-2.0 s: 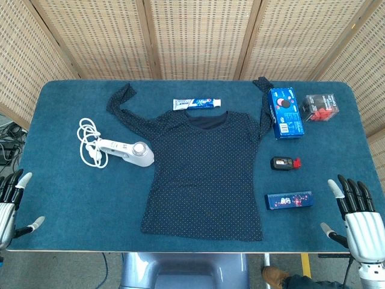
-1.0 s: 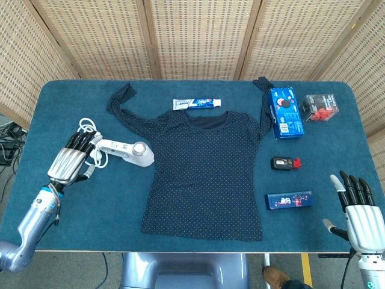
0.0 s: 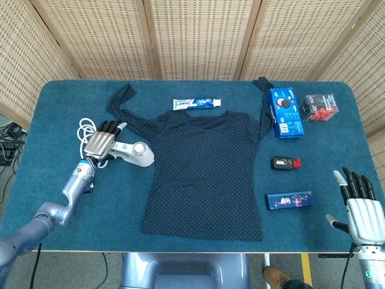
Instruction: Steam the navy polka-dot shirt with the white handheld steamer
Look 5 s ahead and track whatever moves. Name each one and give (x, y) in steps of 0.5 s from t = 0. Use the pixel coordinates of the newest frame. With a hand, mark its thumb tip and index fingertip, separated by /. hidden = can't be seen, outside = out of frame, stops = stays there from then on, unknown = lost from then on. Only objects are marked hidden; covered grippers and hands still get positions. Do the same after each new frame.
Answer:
white handheld steamer with cord: (120, 149) (120, 149) (117, 146) (115, 131) (138, 128) (150, 134) (157, 142) (163, 150) (173, 162) (180, 178) (183, 194)
left hand: (114, 157)/(126, 123) (122, 154)/(132, 129) (117, 151)/(121, 134) (113, 135)/(116, 118) (137, 132)/(141, 115) (152, 139)/(156, 122) (160, 147)/(164, 131) (167, 155)/(174, 141) (176, 168)/(186, 155) (182, 186)/(196, 174) (183, 202)/(200, 192)

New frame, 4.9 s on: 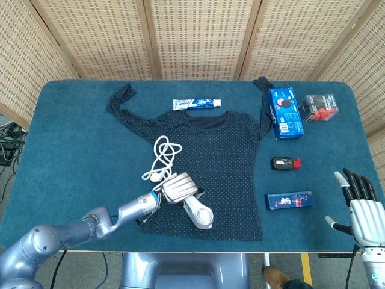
white handheld steamer with cord: (183, 194) (179, 189) (163, 168) (153, 157) (163, 168) (176, 187) (176, 188) (165, 179) (164, 184) (165, 198) (155, 190)
left hand: (183, 203)/(201, 193) (180, 197)/(197, 187) (162, 175)/(176, 163) (153, 165)/(164, 151) (163, 176)/(177, 163) (176, 195)/(193, 184) (177, 196)/(193, 185) (164, 186)/(180, 174) (164, 191)/(179, 180) (164, 206)/(181, 195) (153, 198)/(170, 185)

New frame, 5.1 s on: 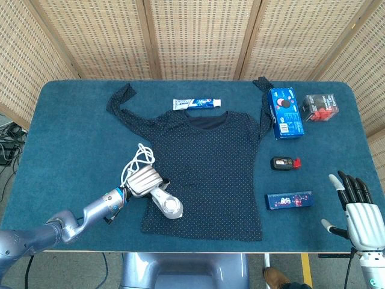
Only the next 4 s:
white handheld steamer with cord: (153, 188) (153, 192) (150, 204) (136, 196) (120, 175) (110, 149) (112, 140) (115, 145) (115, 145)
left hand: (151, 196)/(168, 184) (151, 202)/(168, 190) (147, 213)/(165, 202) (132, 206)/(150, 192) (118, 183)/(131, 167) (108, 156)/(114, 139) (110, 147)/(114, 129) (114, 156)/(123, 119) (106, 166)/(110, 126)
right hand: (322, 220)/(330, 175) (322, 220)/(331, 175) (322, 221)/(330, 175) (320, 222)/(328, 177) (318, 224)/(325, 178) (317, 223)/(323, 177) (316, 221)/(322, 176) (315, 223)/(320, 178) (313, 228)/(318, 182)

